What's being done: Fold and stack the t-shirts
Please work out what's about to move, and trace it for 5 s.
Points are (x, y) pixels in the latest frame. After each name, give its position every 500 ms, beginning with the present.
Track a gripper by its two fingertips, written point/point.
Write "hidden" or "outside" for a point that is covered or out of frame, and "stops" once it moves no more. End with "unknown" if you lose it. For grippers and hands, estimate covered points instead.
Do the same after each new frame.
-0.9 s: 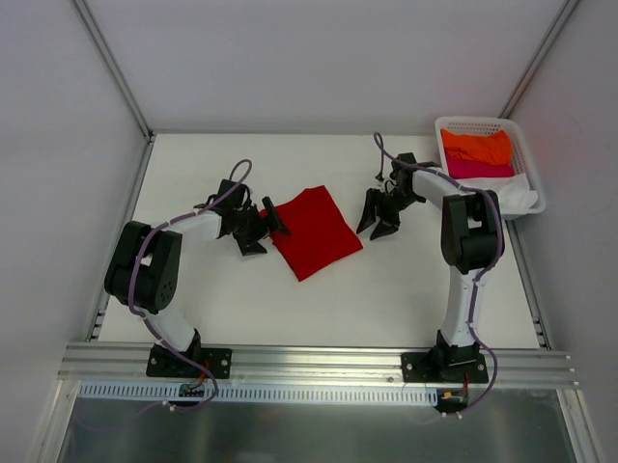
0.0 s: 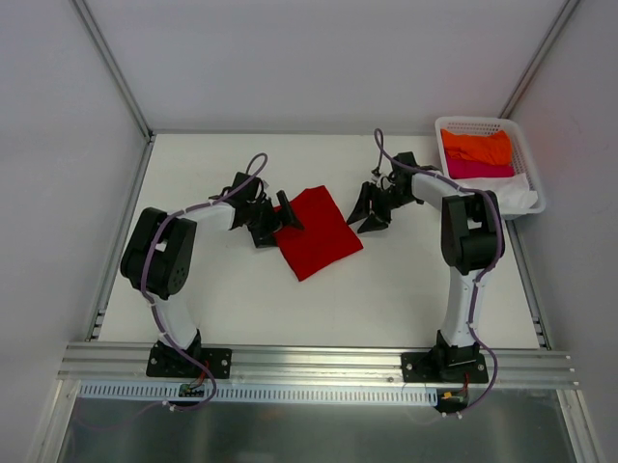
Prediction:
folded red t-shirt: (312, 231) (312, 232) (313, 232) (313, 232) (313, 232) (313, 232) (302, 232) (284, 231) (254, 217) (235, 220) (209, 208)
robot's left gripper: (280, 243)/(303, 228) (271, 247)/(296, 232) (273, 246)/(298, 231) (273, 247)/(298, 231) (282, 245)/(306, 230) (287, 244)/(290, 243) (279, 244)/(281, 243) (253, 241)/(255, 240) (226, 216)/(228, 215) (211, 231)/(213, 230) (184, 217)/(186, 216)
robot's right gripper: (348, 223)/(358, 231) (342, 230)/(353, 237) (345, 233)/(357, 239) (350, 236)/(363, 240) (345, 236)/(356, 240) (348, 239)/(348, 239) (330, 237)/(330, 237) (323, 231)/(335, 236) (337, 206)/(350, 210) stops

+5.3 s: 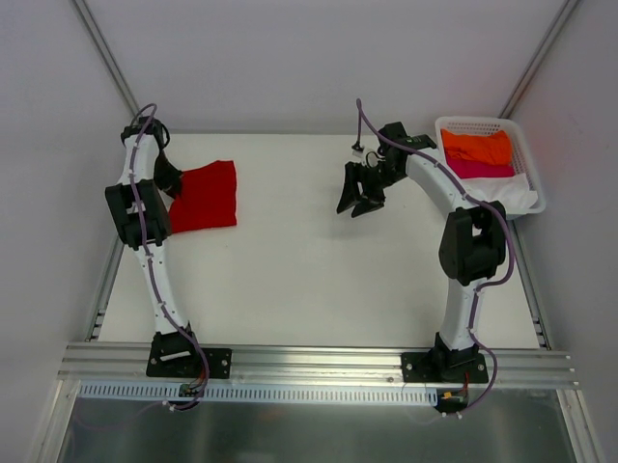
folded red t-shirt: (202, 197) (174, 196) (174, 196) (174, 196) (174, 196) (174, 196) (174, 196) (174, 196) (174, 196) (173, 201) (172, 211)
robot's left gripper: (176, 199)/(177, 198) (145, 203)/(147, 202) (154, 170)/(157, 168) (198, 182)/(199, 182) (203, 188)/(204, 188) (200, 207)/(200, 206) (197, 235)/(198, 235) (192, 212)/(193, 212) (188, 199)/(189, 198) (193, 211)/(193, 211) (180, 237)/(181, 237)
robot's right gripper: (339, 212)/(353, 215) (341, 216)/(355, 219) (340, 218)/(354, 221) (339, 222)/(353, 225) (340, 223)/(353, 226) (340, 223)/(353, 226) (339, 224)/(353, 227) stops

